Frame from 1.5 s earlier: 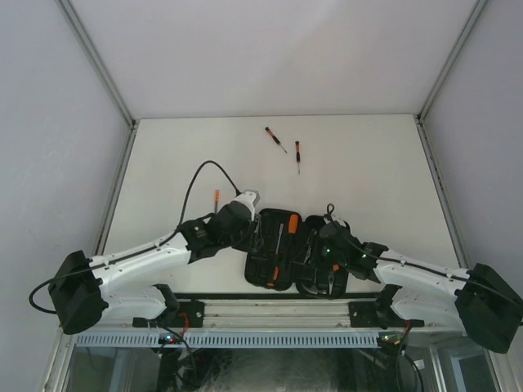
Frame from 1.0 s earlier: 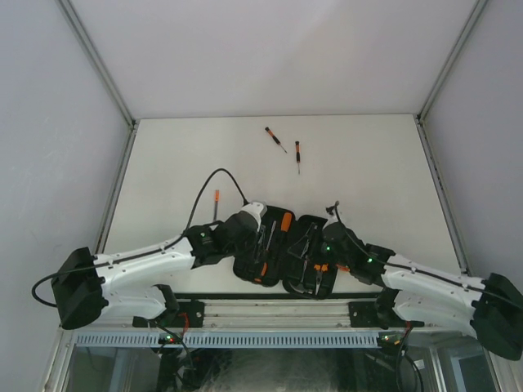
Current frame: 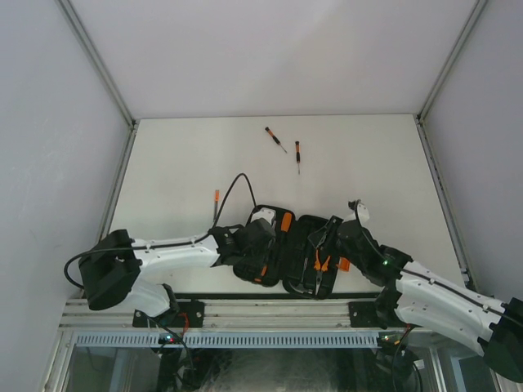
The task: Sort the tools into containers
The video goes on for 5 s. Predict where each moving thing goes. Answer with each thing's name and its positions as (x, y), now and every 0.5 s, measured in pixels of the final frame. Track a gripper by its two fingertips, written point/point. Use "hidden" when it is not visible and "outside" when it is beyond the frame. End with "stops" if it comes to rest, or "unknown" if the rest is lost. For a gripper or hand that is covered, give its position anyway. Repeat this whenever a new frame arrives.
black tool case: (286, 252) (289, 251) (293, 250) (296, 250) stops
robot's left gripper: (260, 256)/(266, 258) (264, 256)/(268, 257) (267, 255)/(270, 255) (270, 254)/(273, 255) (271, 254)/(274, 254) (272, 253)/(275, 254) stops
robot's right gripper: (311, 237)/(317, 239) (301, 230)/(306, 232) (285, 221)/(286, 221) (285, 223)/(285, 223) (283, 220)/(283, 220) (286, 219)/(287, 219) (289, 217)/(290, 217) (286, 218)/(286, 218) (289, 215)/(290, 215) stops

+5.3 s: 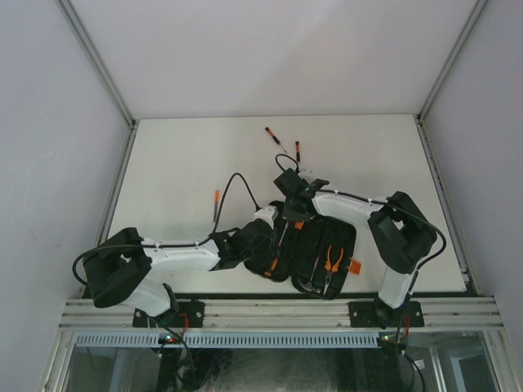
robot's left gripper: (275, 253)/(278, 254) (276, 253)/(279, 254) (277, 254)/(280, 255) (271, 253)/(274, 254) (257, 234)/(268, 237) (231, 250)/(242, 252) (236, 248)/(246, 249) (241, 250)/(250, 251) (251, 255)/(258, 256) (250, 250)/(260, 251) (224, 213)/(239, 214)
robot's right gripper: (291, 219)/(291, 219) (291, 223)/(291, 223) (290, 222)/(290, 222) (285, 221)/(285, 221) (293, 222)/(299, 222) (313, 252)/(326, 254) (313, 246)/(325, 250) (305, 246)/(315, 249) (306, 233)/(316, 237) (312, 220)/(327, 224) (327, 214)/(345, 217)

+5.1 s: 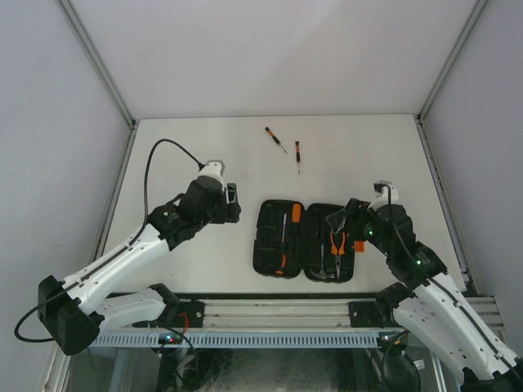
small black and orange screwdriver: (297, 157) (297, 157) (297, 157) (297, 157) (297, 157) (297, 157) (297, 157) (297, 157) (300, 160) (308, 140) (322, 187)
robot's left gripper: (219, 208)/(239, 208) (202, 203)/(223, 201) (197, 197)/(217, 194) (195, 198)/(216, 196) (192, 198)/(213, 196) (191, 197)/(212, 195) (191, 197)/(212, 195) (191, 197)/(211, 195) (191, 198)/(212, 195) (206, 205)/(226, 203) (226, 240)/(245, 239)
robot's right gripper: (330, 217)/(349, 219) (342, 218)/(360, 221) (336, 219)/(356, 225) (326, 198)/(347, 204) (308, 164)/(329, 169) (295, 148)/(310, 149) (296, 155)/(305, 155) (297, 159)/(302, 158) (300, 161)/(301, 161) (311, 136)/(312, 136) (323, 192)/(325, 192)

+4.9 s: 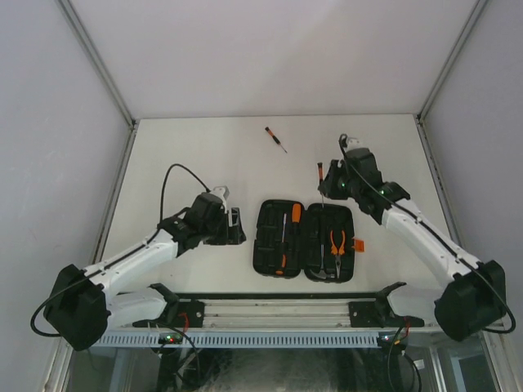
black tool case: (303, 241) (303, 241) (304, 241) (300, 240) (291, 237) (304, 235) (313, 235) (320, 235) stops
small black and orange screwdriver: (321, 184) (332, 208) (333, 212) (332, 215) (331, 218) (331, 219) (331, 220) (328, 222) (314, 225) (292, 225) (281, 224)
robot's left gripper: (225, 238)/(244, 237) (248, 251)/(265, 252) (256, 257)/(266, 257) (254, 254)/(261, 253) (240, 252)/(247, 250) (259, 252)/(266, 251) (262, 259)/(277, 259) (270, 256)/(286, 257) (232, 223)/(247, 221) (205, 207)/(222, 205) (201, 207)/(219, 205)
robot's right gripper: (322, 187)/(323, 187) (331, 212)/(333, 212) (332, 214)/(334, 215) (331, 219)/(333, 220) (330, 222)/(331, 222) (330, 222)/(332, 223) (330, 224)/(331, 225) (329, 225)/(331, 226) (315, 230)/(317, 231) (285, 224)/(287, 224) (277, 224)/(278, 224)

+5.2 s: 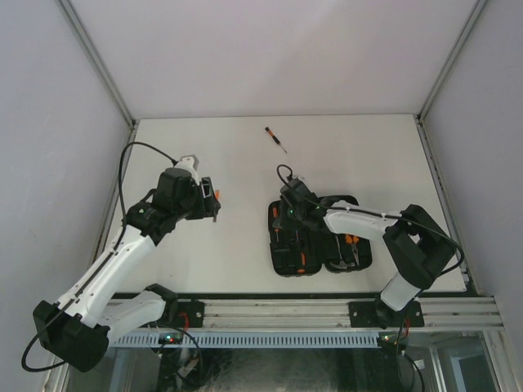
robot's left gripper: (201, 206)/(218, 205) (200, 206)/(217, 204) (199, 206)/(217, 204) (199, 206)/(216, 204) (199, 207)/(216, 204) (199, 206)/(216, 204) (199, 207)/(216, 204) (199, 206)/(216, 204) (199, 207)/(216, 204) (196, 207)/(214, 204) (189, 205)/(211, 201)
robot's right gripper: (277, 223)/(279, 224) (278, 223)/(279, 224) (277, 223)/(283, 224) (279, 215)/(283, 216) (278, 216)/(280, 217) (278, 220)/(279, 220) (277, 220)/(277, 220) (276, 222)/(276, 222) (275, 222)/(278, 221) (278, 185)/(292, 183) (277, 149)/(291, 148)

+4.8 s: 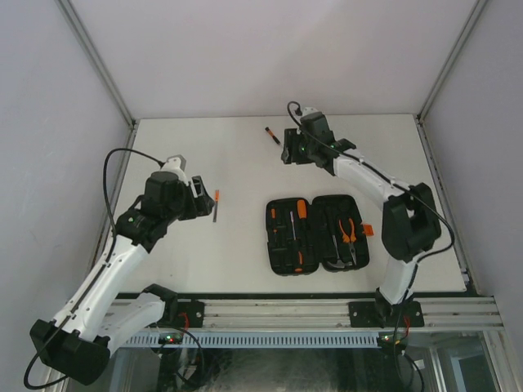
small black and orange screwdriver: (275, 140) (275, 140) (275, 140) (275, 140) (276, 140) (276, 140) (277, 142) (277, 157) (276, 171) stops
robot's right gripper: (283, 158)/(296, 156) (274, 139)/(286, 137) (279, 143)/(288, 141) (284, 146)/(291, 146) (282, 152)/(288, 152) (285, 153)/(286, 153) (285, 154)/(285, 154) (286, 173)/(286, 173) (284, 185)/(290, 184) (276, 171)/(283, 169) (277, 173)/(282, 172)

